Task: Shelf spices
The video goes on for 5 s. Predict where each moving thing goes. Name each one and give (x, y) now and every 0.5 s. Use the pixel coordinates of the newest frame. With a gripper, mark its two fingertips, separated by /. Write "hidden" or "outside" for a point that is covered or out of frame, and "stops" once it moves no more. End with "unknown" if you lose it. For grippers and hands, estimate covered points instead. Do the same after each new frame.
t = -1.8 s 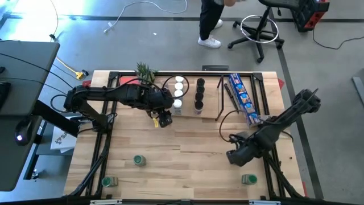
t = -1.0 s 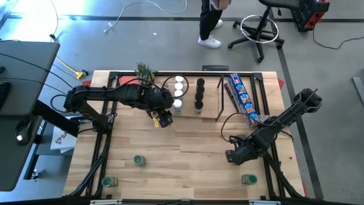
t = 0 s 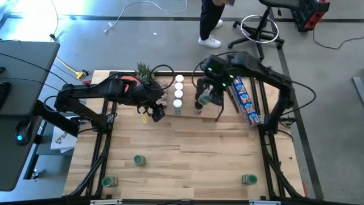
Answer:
green-lidded spice jar: (204, 98) (206, 90) (209, 81) (211, 80) (213, 80) (217, 83) (216, 86) stops
robot's right gripper: (211, 100)/(212, 94) (213, 87)/(214, 81) (214, 83)/(215, 77) (216, 82)/(216, 75) (218, 81)/(219, 74) (223, 86)/(223, 79) (220, 88)/(220, 83) stops

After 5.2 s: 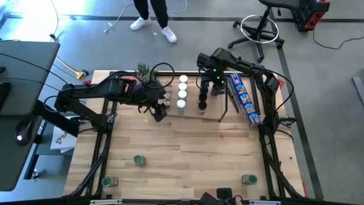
green-lidded spice jar: (140, 161) (140, 161) (140, 161) (140, 161) (140, 161) (140, 161) hidden hidden hidden hidden (201, 138)
robot's left gripper: (165, 97)/(169, 106) (165, 97)/(169, 106) (165, 97)/(169, 106) (165, 100)/(169, 108) (137, 130)/(138, 140) (135, 150)/(136, 163) (138, 154)/(139, 166) (143, 155)/(143, 163) (177, 135)/(177, 142) (198, 132)/(198, 138) (200, 133)/(201, 142)
robot's right gripper: (218, 91)/(217, 84) (217, 90)/(216, 83) (217, 91)/(217, 83) (217, 80)/(217, 70) (215, 74)/(221, 62) (219, 78)/(226, 66) (219, 78)/(226, 67) (220, 83)/(226, 72) (230, 85)/(237, 74) (235, 83)/(242, 72) (235, 88)/(240, 76)

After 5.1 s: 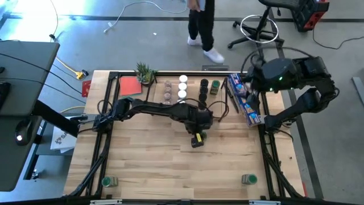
green-lidded spice jar: (201, 138) (201, 138) (201, 138) hidden hidden (215, 106) (214, 103) (214, 100) (213, 97) stops
robot's left gripper: (198, 132)/(200, 141) (177, 112)/(180, 123) (156, 101)/(162, 111) (156, 102)/(162, 113) (156, 101)/(162, 113) (157, 99)/(162, 110) (158, 99)/(163, 110) (158, 99)/(163, 110) (158, 99)/(163, 110) (158, 99)/(163, 110) (155, 115)/(158, 128)
robot's right gripper: (234, 93)/(238, 81) (229, 141)/(222, 129) (211, 142)/(203, 132) (206, 141)/(199, 132) (204, 141)/(201, 134) (217, 113)/(217, 106) (216, 98)/(216, 92) (215, 101)/(215, 95) (214, 99)/(215, 91) (212, 93)/(214, 84) (207, 88)/(210, 79)

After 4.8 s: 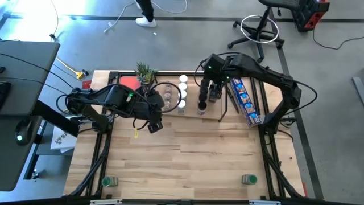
green-lidded spice jar: (110, 182) (110, 182) hidden (110, 182) (110, 182) (110, 182) (112, 179) (123, 167) (161, 137) (173, 140) hidden
robot's left gripper: (158, 102)/(163, 113) (141, 148)/(145, 160) (114, 189)/(127, 193) (109, 180)/(117, 189) (107, 175)/(112, 186) (107, 174)/(110, 186) (105, 177)/(107, 187) (118, 165)/(119, 173) (158, 133)/(158, 141) (173, 133)/(174, 144) (163, 136)/(169, 148)
robot's right gripper: (211, 89)/(213, 80) (205, 97)/(206, 87) (207, 96)/(207, 85) (214, 91)/(214, 79) (217, 89)/(218, 78) (217, 89)/(219, 78) (216, 89)/(219, 78) (224, 88)/(226, 77) (240, 83)/(243, 73) (243, 83)/(247, 74) (231, 95)/(232, 85)

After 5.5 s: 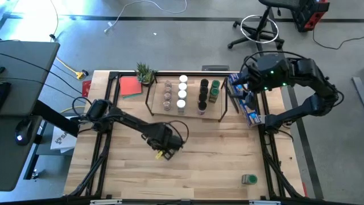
green-lidded spice jar: hidden (187, 144) (189, 144) (189, 144) hidden hidden hidden hidden (199, 129) (213, 105) (213, 101)
robot's left gripper: (156, 147)/(160, 151) (174, 136)/(175, 138) (164, 129)/(165, 130) (154, 129)/(155, 130) (154, 128)/(155, 129) (155, 127)/(156, 128) (155, 127)/(156, 128) (155, 127)/(156, 128) (156, 125)/(157, 127) (158, 118)/(159, 119) (164, 115)/(165, 117)
robot's right gripper: (230, 96)/(231, 85) (234, 92)/(236, 82) (218, 123)/(211, 113) (196, 138)/(187, 132) (194, 141)/(185, 136) (192, 149)/(183, 145) (192, 147)/(183, 143) (191, 145)/(185, 142) (197, 134)/(193, 128) (220, 106)/(220, 98) (215, 102)/(216, 96)

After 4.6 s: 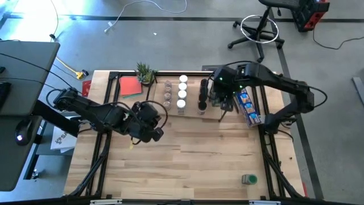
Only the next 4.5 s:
robot's left gripper: (160, 116)/(161, 117) (164, 115)/(165, 116) (164, 114)/(165, 115) (164, 114)/(165, 116) (164, 114)/(165, 116) (164, 115)/(165, 116) (165, 116)/(165, 117) (165, 115)/(165, 116) (165, 111)/(166, 112) (166, 111)/(166, 112)
robot's right gripper: (219, 103)/(220, 96) (214, 103)/(216, 96) (213, 104)/(215, 97) (213, 105)/(215, 97) (210, 103)/(212, 94) (215, 114)/(215, 109) (212, 106)/(212, 104) (227, 128)/(227, 127) (258, 178)/(257, 171) (249, 184)/(262, 180)

